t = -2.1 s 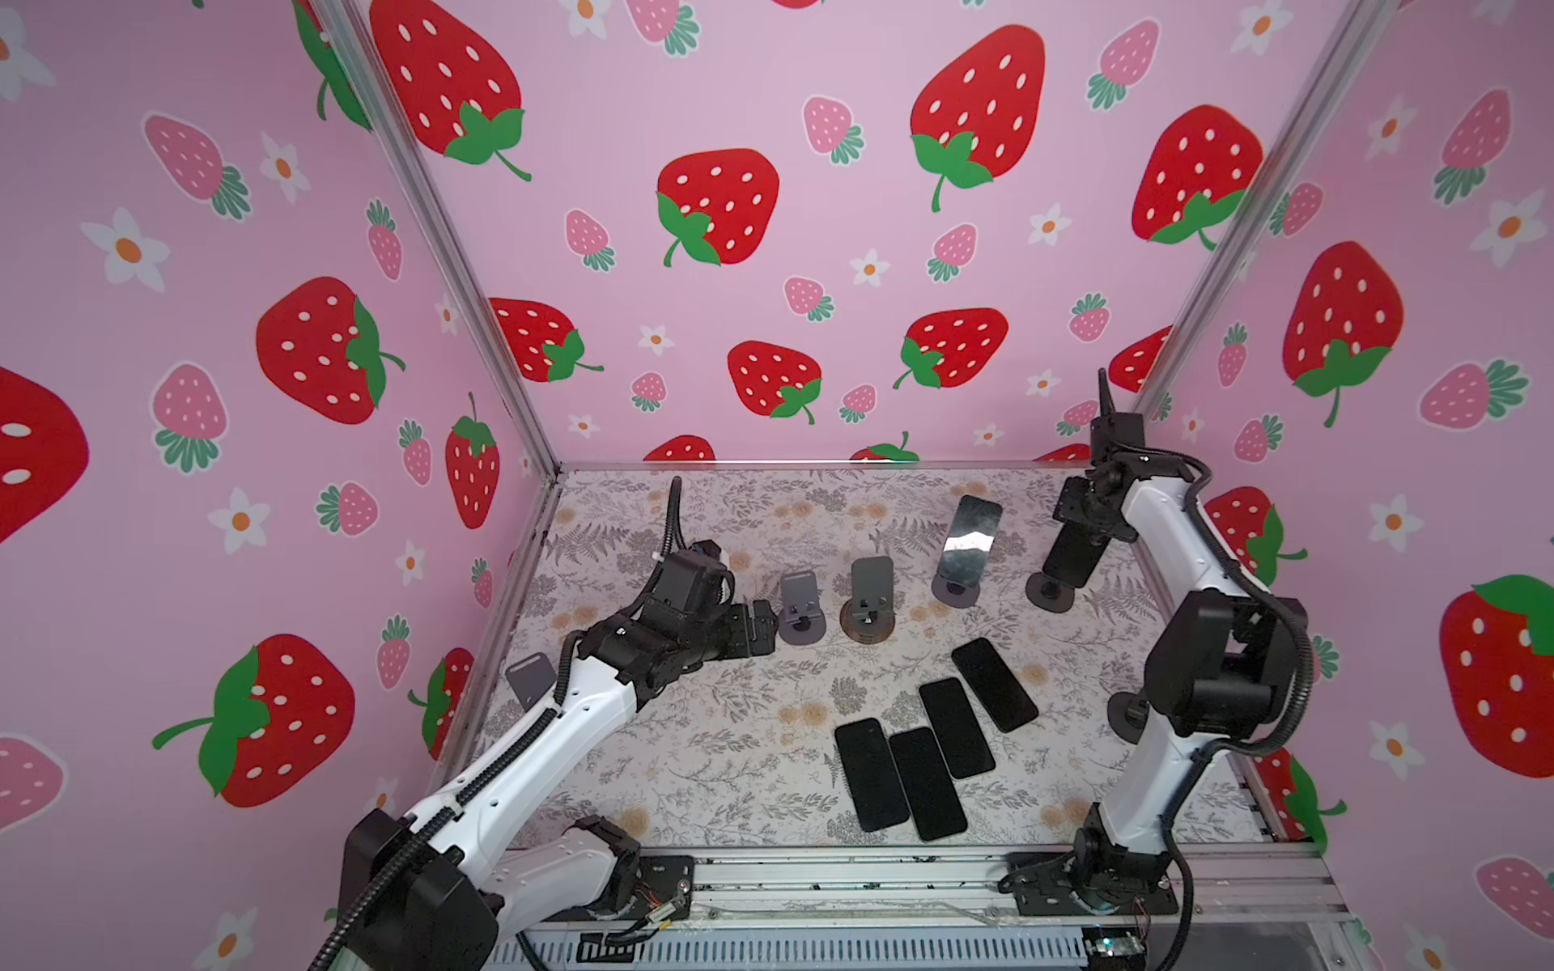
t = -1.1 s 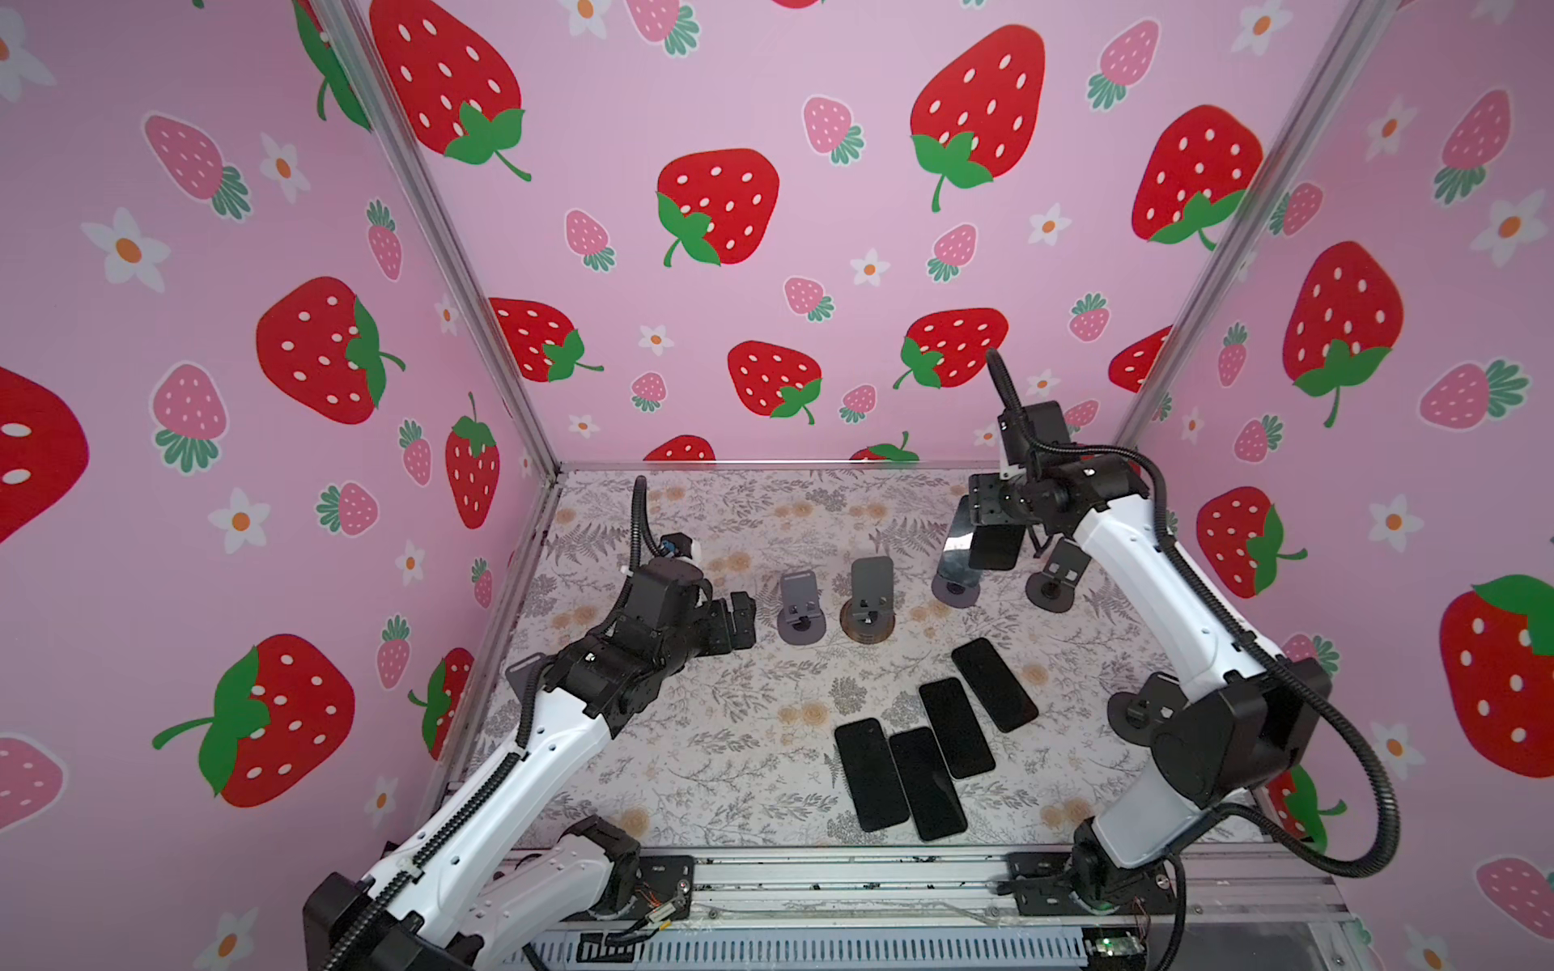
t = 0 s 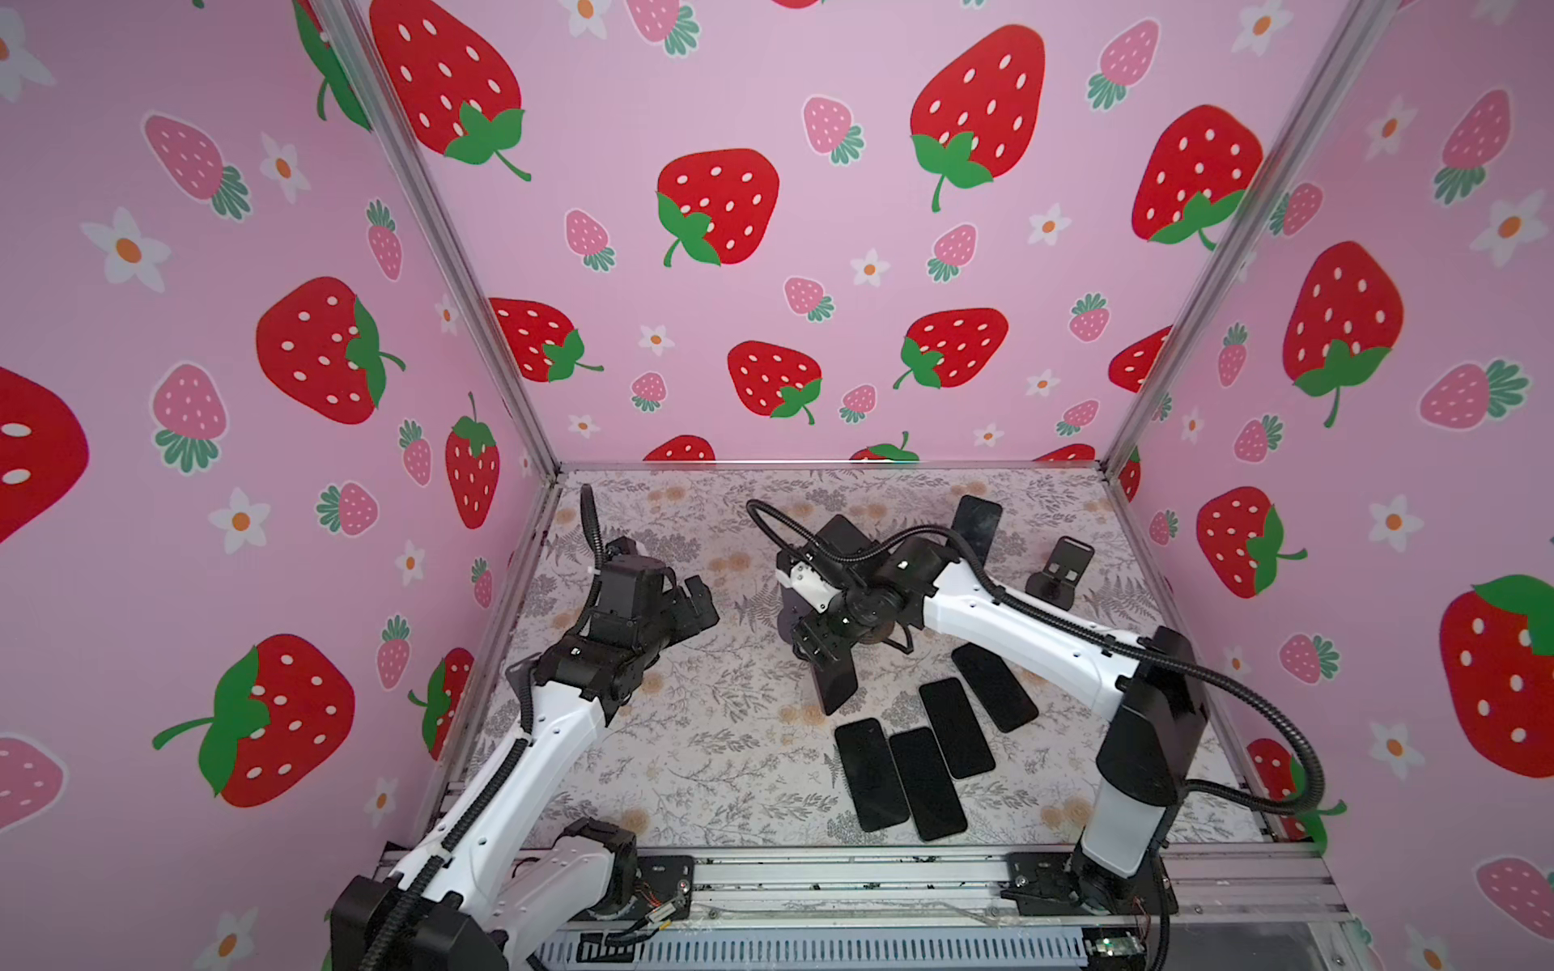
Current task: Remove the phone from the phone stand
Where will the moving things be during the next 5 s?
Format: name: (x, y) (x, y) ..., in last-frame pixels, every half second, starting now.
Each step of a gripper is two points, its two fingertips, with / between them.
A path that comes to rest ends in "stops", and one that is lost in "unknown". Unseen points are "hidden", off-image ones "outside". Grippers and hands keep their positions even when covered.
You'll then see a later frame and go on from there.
black smartphone: (830, 672) (801, 709) (801, 726) (801, 743) (806, 748) stops
robot's left gripper: (650, 616)/(706, 591) (622, 636)/(672, 601) (622, 636)/(671, 599) (636, 645)/(683, 610) stops
robot's right gripper: (792, 654)/(824, 627) (761, 693)/(793, 666) (750, 705)/(787, 685) (758, 716)/(796, 701) (764, 720)/(804, 707) (771, 722)/(812, 711) (771, 722)/(812, 711) (770, 722)/(812, 710) (770, 721)/(814, 710) (779, 724)/(822, 715) (786, 724)/(835, 713)

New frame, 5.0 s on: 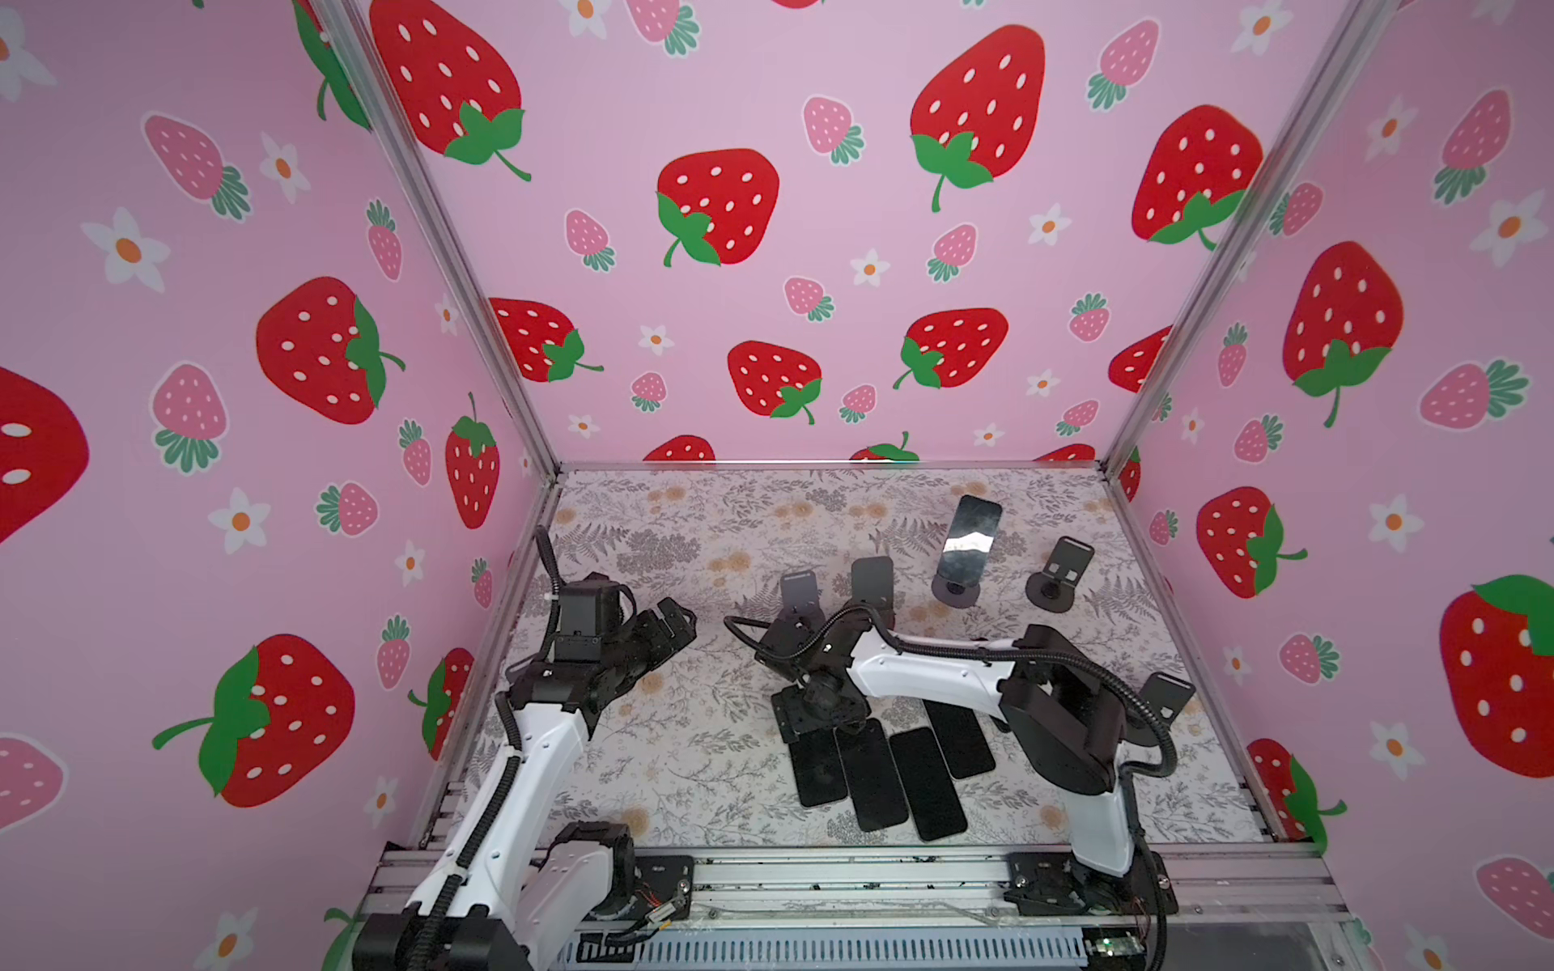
black smartphone: (969, 539) (969, 539) (969, 539) (969, 539) (969, 539) (969, 539) (966, 539) (976, 527) (945, 524) (896, 575) (894, 638)
robot's right gripper: (786, 724)/(835, 713) (830, 588)/(883, 594) (932, 515)/(989, 533) (957, 506)/(1013, 526) (953, 492)/(1005, 514) (959, 504)/(1005, 522) (957, 503)/(995, 518) (967, 478)/(1009, 494) (923, 482)/(968, 489) (863, 541)/(908, 535) (858, 608)/(900, 599)

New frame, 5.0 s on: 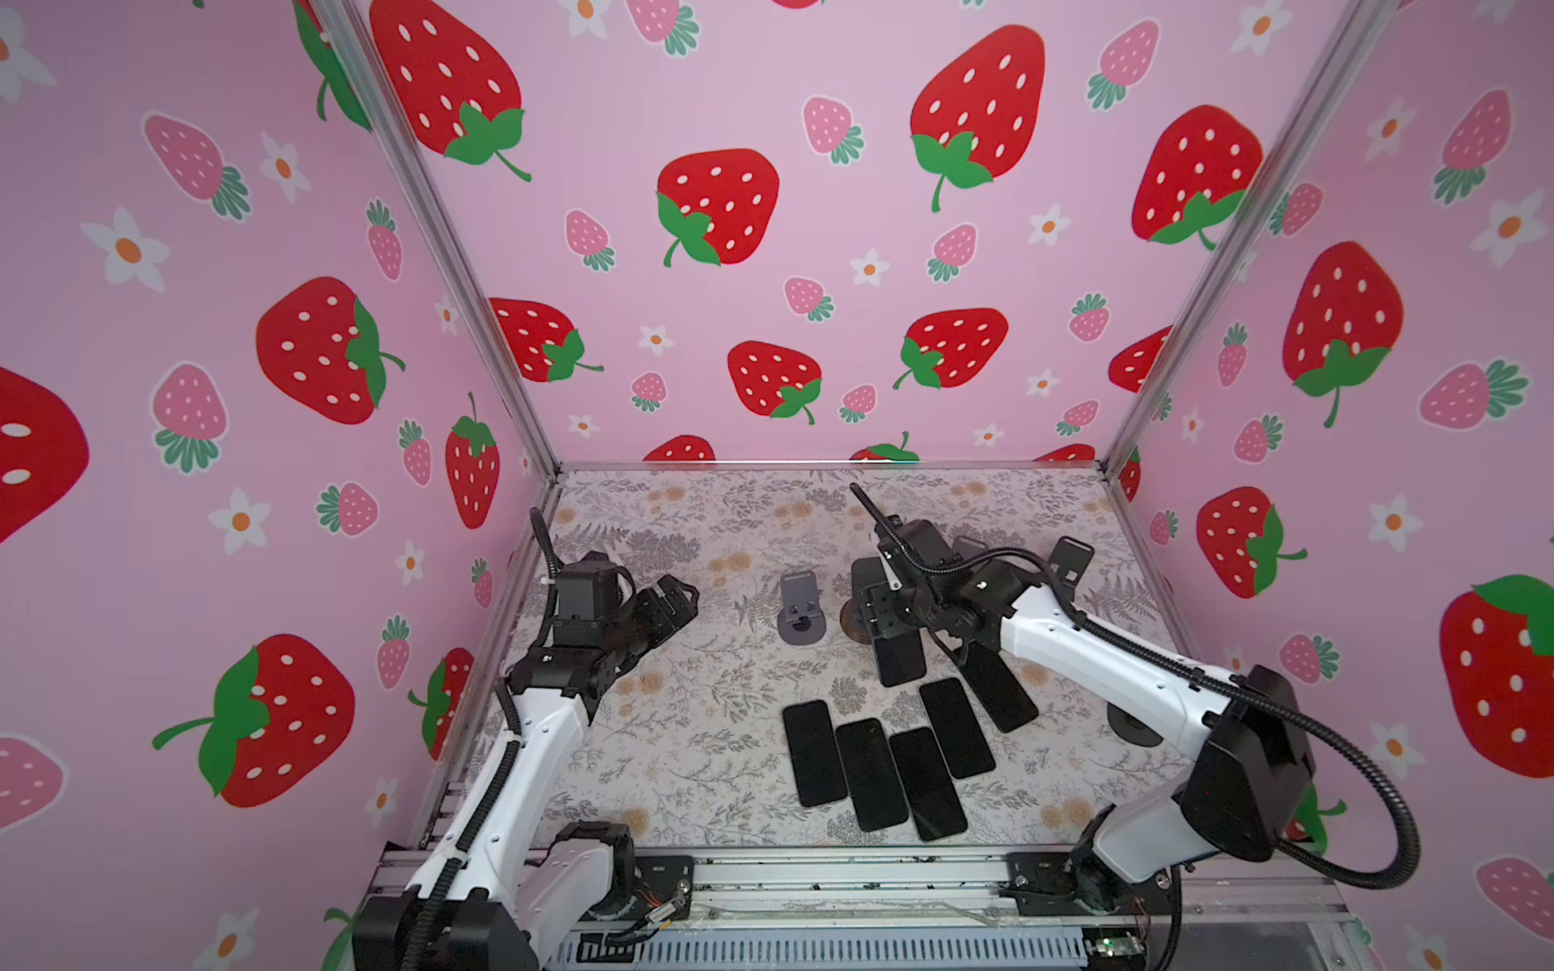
black smartphone: (894, 638) (824, 668) (749, 689) (743, 721) (747, 727) stops
robot's left gripper: (652, 626)/(695, 592) (637, 628)/(686, 595) (604, 633)/(659, 601) (611, 636)/(666, 605) (617, 642)/(671, 612) (625, 646)/(676, 615) (629, 646)/(678, 612) (628, 637)/(673, 600) (594, 615)/(650, 590) (594, 606)/(653, 595) (611, 607)/(667, 602)
robot's right gripper: (858, 608)/(900, 599) (784, 640)/(823, 626) (708, 651)/(749, 643) (708, 696)/(749, 688) (718, 709)/(760, 702) (718, 707)/(764, 701) (722, 703)/(772, 696) (753, 618)/(814, 605) (927, 560)/(994, 562) (1040, 595)/(1106, 609) (1040, 601)/(1103, 613)

